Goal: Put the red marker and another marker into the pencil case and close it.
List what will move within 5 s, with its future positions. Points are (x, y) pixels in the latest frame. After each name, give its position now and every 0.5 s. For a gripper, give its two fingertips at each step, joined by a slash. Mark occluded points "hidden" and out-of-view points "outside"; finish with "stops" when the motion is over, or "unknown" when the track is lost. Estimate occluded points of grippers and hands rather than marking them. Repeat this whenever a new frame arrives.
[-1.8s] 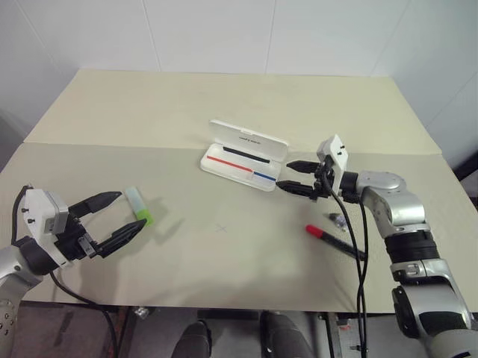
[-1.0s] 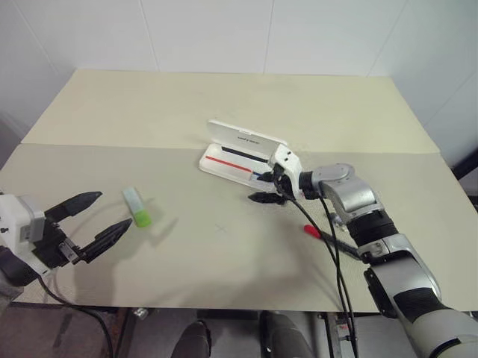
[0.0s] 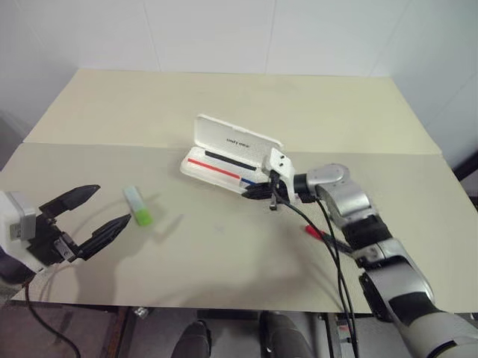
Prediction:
white pencil case: (231, 155) (231, 181) (231, 206) (232, 211) (232, 211) (232, 211) (232, 211) (232, 211) (232, 211) (230, 210) (228, 210)
red and black marker: (337, 243) hidden hidden (337, 243) (337, 243) (337, 243) (340, 236) (319, 220) (275, 219) (248, 216) (233, 211)
left gripper: (100, 186)/(131, 215) (112, 191)/(138, 221) (125, 195)/(146, 227) (134, 196)/(153, 228) (142, 196)/(160, 228) (148, 196)/(166, 227) (147, 199)/(164, 232) (142, 219)/(149, 259) (136, 210)/(143, 251) (136, 207)/(142, 248) (136, 205)/(144, 246)
right gripper: (245, 188)/(241, 195) (246, 205)/(246, 222) (248, 223)/(251, 250) (264, 222)/(267, 251) (289, 216)/(291, 244) (311, 215)/(314, 241) (316, 227)/(315, 238) (294, 211)/(293, 223) (252, 208)/(251, 221) (226, 208)/(225, 220) (212, 204)/(211, 216)

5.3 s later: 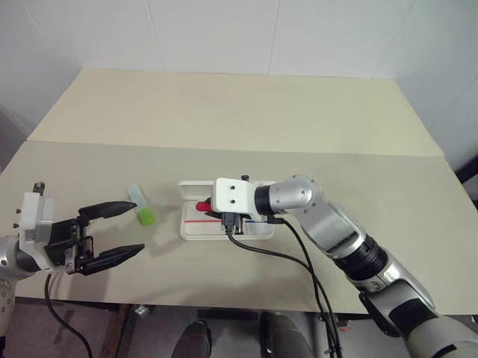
green-capped highlighter: (140, 206) (140, 206) (140, 206) (140, 206) (140, 206) (142, 205) (145, 203) (148, 202) stops
left gripper: (137, 204)/(145, 245) (137, 204)/(146, 244) (138, 203)/(146, 243) (124, 194)/(147, 219) (117, 184)/(148, 190) (124, 189)/(153, 187) (129, 196)/(153, 193) (128, 188)/(146, 185) (133, 185)/(154, 181) (140, 189)/(164, 186) (140, 197)/(163, 194)
right gripper: (205, 201)/(205, 213) (203, 195)/(203, 221) (204, 203)/(207, 236) (236, 207)/(240, 240) (263, 197)/(265, 230) (271, 190)/(272, 222) (274, 187)/(273, 218) (275, 183)/(274, 214) (277, 180)/(276, 210) stops

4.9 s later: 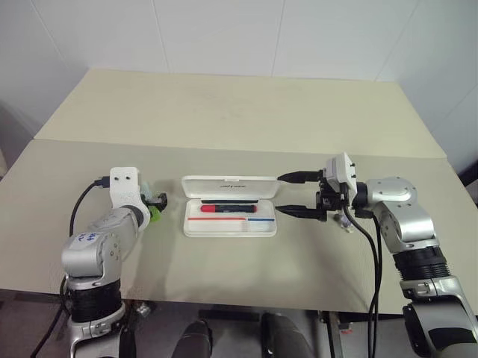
green-capped highlighter: (149, 202) (148, 201) (146, 201) (132, 166) (178, 166) (206, 209) (217, 218) (218, 221) (220, 225) stops
left gripper: (140, 197)/(164, 195) (140, 196)/(159, 194) (140, 195)/(154, 194) (128, 158)/(145, 161) (184, 148)/(196, 166) (216, 198)/(220, 215) (227, 208)/(228, 225) (227, 211)/(229, 229) (231, 207)/(233, 232) (233, 199)/(236, 234) (235, 199)/(235, 242)
right gripper: (277, 178)/(275, 207) (278, 178)/(276, 208) (279, 178)/(277, 208) (291, 177)/(288, 207) (296, 180)/(294, 209) (300, 188)/(297, 217) (305, 198)/(302, 228) (304, 198)/(301, 228) (306, 198)/(300, 226) (316, 196)/(310, 222) (336, 193)/(331, 216)

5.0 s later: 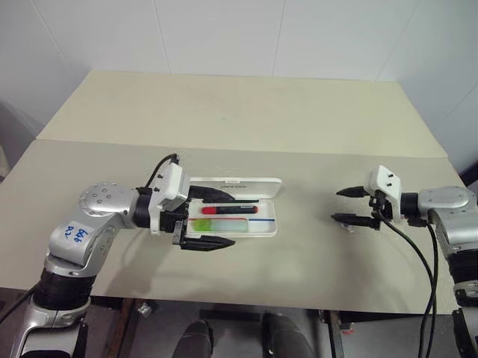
small purple correction tape: (342, 222) (344, 219) (334, 208) (287, 207) (267, 217) (262, 224) stops
left gripper: (235, 199)/(235, 242) (211, 187)/(213, 233) (188, 190)/(190, 236) (174, 192)/(178, 237) (168, 191)/(174, 236) (167, 189)/(174, 233) (160, 176)/(170, 214) (155, 169)/(163, 188) (164, 168)/(166, 171) (181, 166)/(182, 169) (203, 183)/(203, 186)
right gripper: (336, 193)/(331, 216) (339, 207)/(335, 225) (326, 204)/(326, 212) (282, 201)/(280, 211) (262, 211)/(261, 221) (256, 204)/(257, 230) (276, 198)/(277, 227) (294, 193)/(295, 222) (293, 183)/(293, 212) (297, 179)/(295, 208) (307, 178)/(304, 207)

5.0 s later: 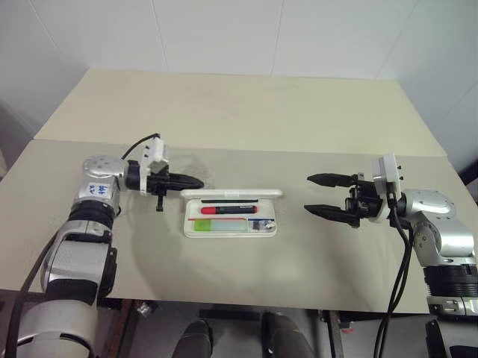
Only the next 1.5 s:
left gripper: (203, 183)/(203, 186) (215, 212)/(214, 215) (215, 211)/(214, 213) (184, 181)/(185, 201)

